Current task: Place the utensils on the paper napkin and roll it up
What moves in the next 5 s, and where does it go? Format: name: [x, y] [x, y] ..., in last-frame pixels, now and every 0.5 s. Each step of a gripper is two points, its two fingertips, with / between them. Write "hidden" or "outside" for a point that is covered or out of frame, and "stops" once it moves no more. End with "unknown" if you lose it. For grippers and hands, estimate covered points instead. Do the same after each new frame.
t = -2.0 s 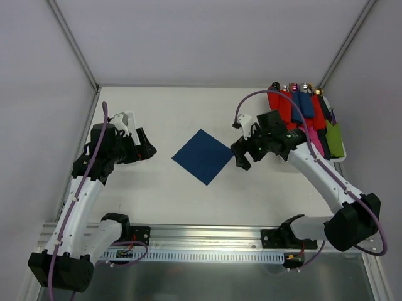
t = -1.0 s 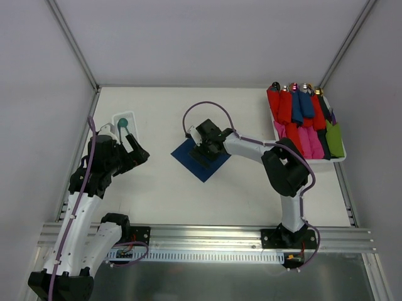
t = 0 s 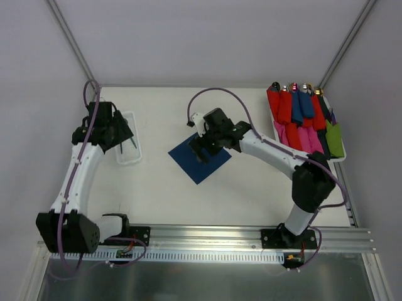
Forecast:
teal plastic spoon: [129, 133] [129, 133] [129, 133] [129, 133] [128, 133] [146, 128] [186, 128] [203, 150] [203, 150] [200, 148] [199, 147]
robot's left gripper: [116, 142]/[129, 134] [120, 127]/[126, 124] [125, 133]/[131, 130] [128, 134]/[129, 133] [126, 134]/[129, 133] [126, 120]/[128, 120] [191, 135]/[193, 135] [203, 151]/[204, 151] [203, 153]/[204, 153] [200, 149]/[202, 149] [198, 149]/[204, 148]
robot's right gripper: [199, 160]/[212, 145] [224, 151]/[240, 140] [232, 153]/[248, 144] [232, 153]/[248, 144] [232, 153]/[249, 144] [233, 151]/[250, 144] [244, 147]/[261, 143] stops

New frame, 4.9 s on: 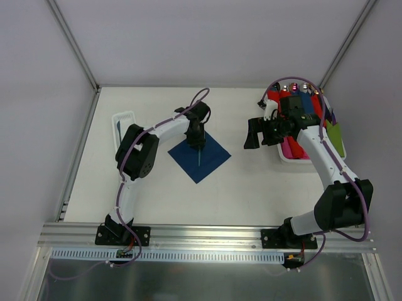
blue plastic knife: [120, 137] [120, 137] [120, 137] [119, 137] [119, 137] [126, 134] [137, 129] [189, 139] [212, 142] [220, 144] [223, 144]
robot's left gripper: [199, 149]/[202, 149] [190, 125]/[201, 124] [116, 127]/[122, 123] [118, 137]/[123, 135] [119, 140]/[126, 138] [126, 137]/[128, 136] [138, 131]/[138, 131] [189, 142]/[190, 142] [214, 149]/[214, 149] [220, 151]/[221, 151] [223, 147]/[224, 147]
robot's right gripper: [245, 147]/[262, 143] [245, 147]/[261, 144] [244, 147]/[260, 144] [244, 148]/[260, 144] [244, 148]/[260, 145] [244, 148]/[261, 145] [243, 148]/[259, 146] [234, 138]/[245, 139] [223, 125]/[230, 129] [221, 130]/[224, 132] [222, 130]/[222, 130]

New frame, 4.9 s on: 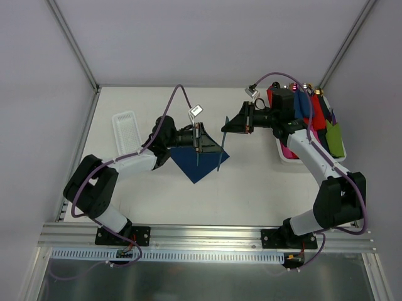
blue plastic knife: [223, 143] [223, 146] [223, 148] [224, 148] [224, 148] [224, 148] [224, 149] [224, 148] [207, 148] [177, 154] [186, 149]
robot's left gripper: [223, 149]/[224, 149] [223, 138]/[227, 139] [219, 146]/[224, 148] [219, 146]/[223, 148] [222, 147]/[226, 149] [223, 149]/[227, 151] [223, 149]/[226, 151] [223, 152]/[226, 153] [218, 156]/[220, 156] [177, 156]/[178, 156] [188, 150]/[189, 150]
robot's right gripper: [222, 130]/[222, 130] [223, 132]/[223, 132] [223, 134]/[223, 134] [223, 134]/[223, 134] [224, 135]/[224, 135] [224, 135]/[224, 135] [223, 135]/[223, 135] [225, 134]/[225, 134] [222, 129]/[230, 137] [231, 125]/[241, 133] [231, 126]/[241, 133]

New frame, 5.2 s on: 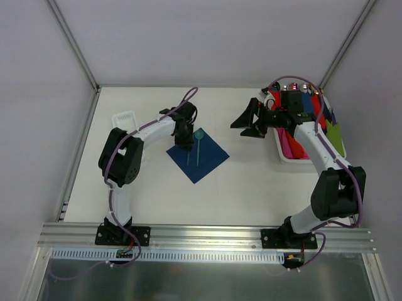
dark blue paper napkin: [198, 155] [198, 155] [199, 154] [199, 154] [199, 154] [199, 154] [199, 154] [199, 154] [199, 154] [199, 156] [200, 164]
teal plastic spoon: [199, 147] [199, 147] [199, 146] [200, 146] [200, 146] [200, 146] [200, 146] [200, 146] [200, 146] [200, 148] [199, 155]
blue plastic knife: [189, 147] [190, 148] [192, 147] [193, 146] [195, 145] [196, 145] [196, 145] [197, 145] [197, 145] [196, 147] [195, 155]
robot's left gripper: [190, 150]/[191, 150] [191, 152]/[192, 152] [193, 150]/[194, 150] [194, 149]/[195, 149] [195, 148]/[197, 148] [195, 148]/[198, 147] [188, 140]/[194, 139] [177, 158]/[180, 158] [184, 145]/[186, 145] [182, 158]/[183, 158] [182, 170]/[185, 169]
robot's right gripper: [231, 126]/[241, 134] [231, 126]/[241, 134] [231, 126]/[241, 134] [231, 126]/[241, 134] [231, 126]/[241, 134] [231, 126]/[241, 134] [232, 138]/[240, 140] [218, 156]/[221, 156] [214, 156]/[216, 156] [215, 160]/[218, 160] [219, 167]/[220, 167]

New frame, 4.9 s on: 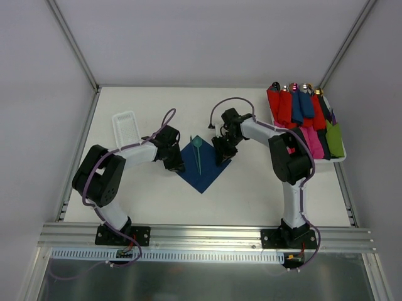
robot's left gripper: [183, 170]/[184, 169] [181, 169]/[184, 168] [177, 147]/[185, 143] [147, 143]/[153, 135] [147, 147]/[152, 139] stops
robot's right gripper: [218, 165]/[220, 164] [220, 171]/[223, 170] [211, 160]/[214, 157] [197, 190]/[198, 185] [196, 195]/[197, 190] [195, 198]/[195, 192] [193, 197]/[194, 192] [192, 198]/[193, 192] [188, 195]/[189, 189] [190, 198]/[191, 192] [190, 196]/[190, 196]

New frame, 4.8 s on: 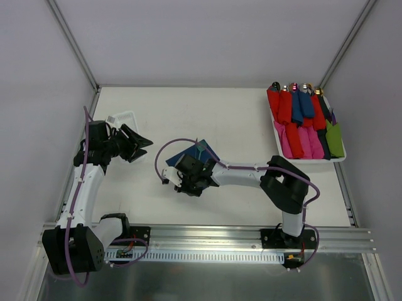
robot's left gripper: [146, 150]/[151, 142] [144, 156]/[154, 142] [146, 168]/[157, 156] [160, 167]/[165, 163] [187, 175]/[188, 174] [203, 177]/[203, 176] [205, 179]/[206, 179] [204, 180]/[205, 179] [203, 168]/[205, 167] [192, 171]/[194, 169] [185, 167]/[192, 164]
robot's right gripper: [190, 195]/[190, 194] [192, 194]/[192, 194] [191, 181]/[191, 181] [198, 187]/[198, 187] [202, 193]/[202, 193] [200, 190]/[200, 190] [201, 189]/[201, 189] [202, 181]/[202, 181] [202, 181]/[202, 181] [200, 175]/[200, 175] [202, 168]/[202, 168]

